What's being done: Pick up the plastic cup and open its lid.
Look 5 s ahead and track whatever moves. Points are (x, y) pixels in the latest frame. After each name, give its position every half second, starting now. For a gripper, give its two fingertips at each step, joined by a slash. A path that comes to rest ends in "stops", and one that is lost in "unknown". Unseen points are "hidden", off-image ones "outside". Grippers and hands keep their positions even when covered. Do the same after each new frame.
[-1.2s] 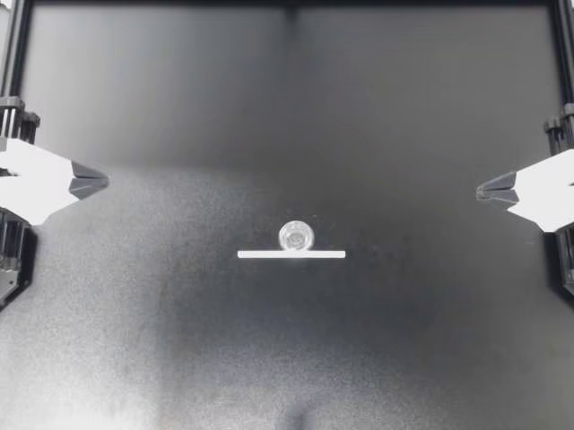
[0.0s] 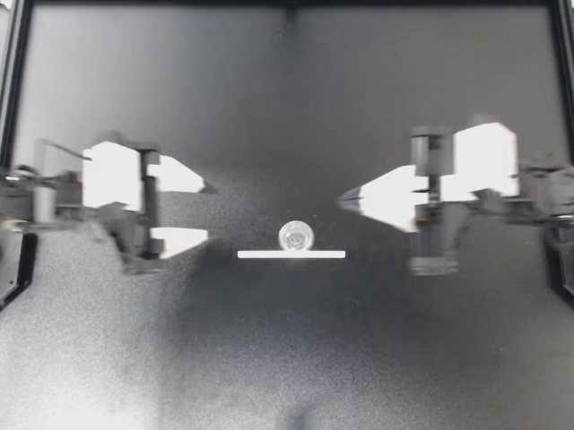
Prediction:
clear plastic cup with lid: (296, 236) (296, 236) (297, 237) (298, 237) (300, 237) (300, 237) (298, 233) (297, 223) (296, 215) (295, 207) (294, 200)
robot's left gripper: (210, 188)/(212, 242) (252, 209)/(252, 257) (271, 216)/(271, 263) (283, 219)/(282, 264) (288, 223)/(288, 263) (295, 225)/(295, 260) (297, 230)/(297, 255) (297, 226)/(297, 248) (297, 203)/(298, 227) stops
robot's right gripper: (351, 204)/(351, 204) (298, 223)/(298, 223) (302, 231)/(302, 231) (303, 233)/(303, 233) (312, 236)/(312, 236) (316, 238)/(316, 238) (314, 241)/(314, 241) (330, 217)/(330, 217) (343, 222)/(342, 195) (342, 225)/(341, 192) (328, 212)/(331, 186)

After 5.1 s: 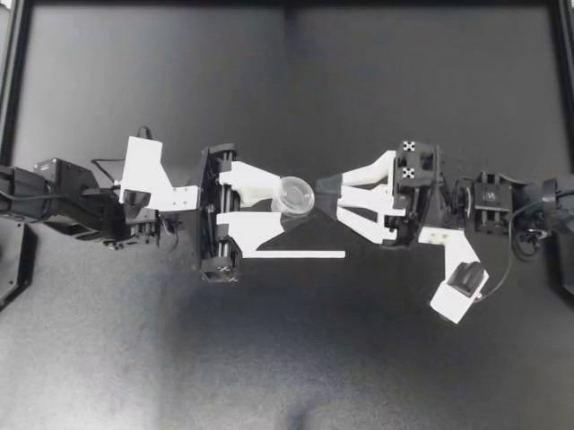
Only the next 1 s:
robot's right gripper: (326, 209)/(330, 183) (324, 204)/(331, 176) (373, 183)/(388, 147)

